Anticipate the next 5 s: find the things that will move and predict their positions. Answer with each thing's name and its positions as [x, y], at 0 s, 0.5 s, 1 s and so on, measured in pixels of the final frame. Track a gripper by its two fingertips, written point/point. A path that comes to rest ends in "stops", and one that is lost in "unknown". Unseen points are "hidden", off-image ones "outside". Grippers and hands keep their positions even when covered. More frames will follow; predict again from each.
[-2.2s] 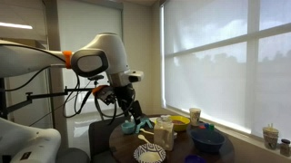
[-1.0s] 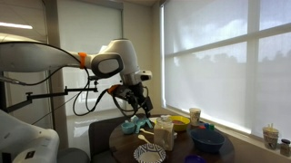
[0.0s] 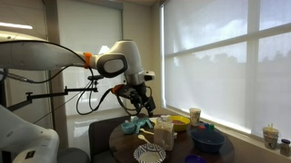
gripper: [151, 117]/[140, 112] [159, 116]/[149, 111] [165, 114]/[159, 111] [164, 115]/[159, 113] [163, 120]/[160, 118] [163, 122]/[160, 120] [163, 124]/[160, 122] [164, 126]/[161, 124] [164, 127]/[163, 126] [165, 125]/[165, 125] [167, 115]/[166, 115]

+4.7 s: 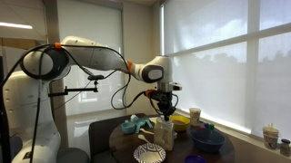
gripper: [167, 121]/[166, 121] [164, 111]/[164, 111] [151, 105]/[151, 105] [147, 105]/[147, 105] [141, 110]/[140, 110] [134, 121]/[134, 120] [133, 126]/[133, 126] [133, 130]/[133, 129] [136, 133]/[136, 133] [137, 135]/[137, 135] [140, 135]/[140, 134]

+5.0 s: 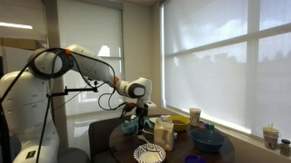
gripper: [140, 135]/[140, 134] [141, 136]/[141, 136] [141, 137]/[141, 136] [141, 137]/[141, 136] [141, 137]/[141, 137] [142, 138]/[142, 136] [142, 137]/[142, 135] [142, 136]/[143, 132] [143, 133]/[143, 127] [143, 124]/[144, 118] [143, 116]/[145, 111]

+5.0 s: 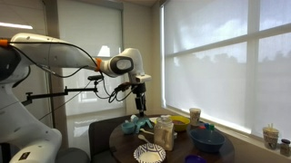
gripper: [143, 116]/[145, 111] [158, 112]/[158, 111] [160, 112]/[160, 112] [159, 114]/[159, 114] [164, 118]/[162, 116] [167, 119]/[166, 118] [167, 122]/[165, 120] [167, 123]/[165, 121] [166, 127]/[164, 124] [164, 125]/[164, 125] [164, 125]/[164, 125]

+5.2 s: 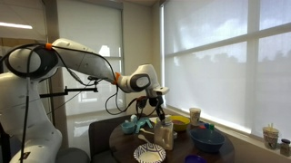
gripper: [164, 125]/[164, 125] [165, 119]/[165, 119] [162, 113]/[161, 112] [155, 108]/[155, 108] [152, 108]/[152, 107] [140, 113]/[140, 113] [138, 125]/[137, 124] [139, 132]/[139, 132] [142, 133]/[142, 132] [141, 135]/[141, 134] [141, 135]/[141, 135]

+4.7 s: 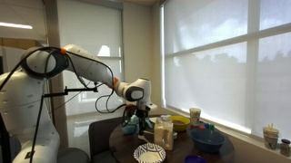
gripper: [141, 135]/[141, 135] [141, 135]/[141, 135] [142, 136]/[142, 135] [142, 136]/[141, 134] [143, 136]/[142, 133] [143, 135]/[142, 129] [143, 136]/[142, 129] [141, 140]/[145, 133] [141, 142]/[147, 136] [141, 143]/[147, 138] [142, 143]/[147, 139]

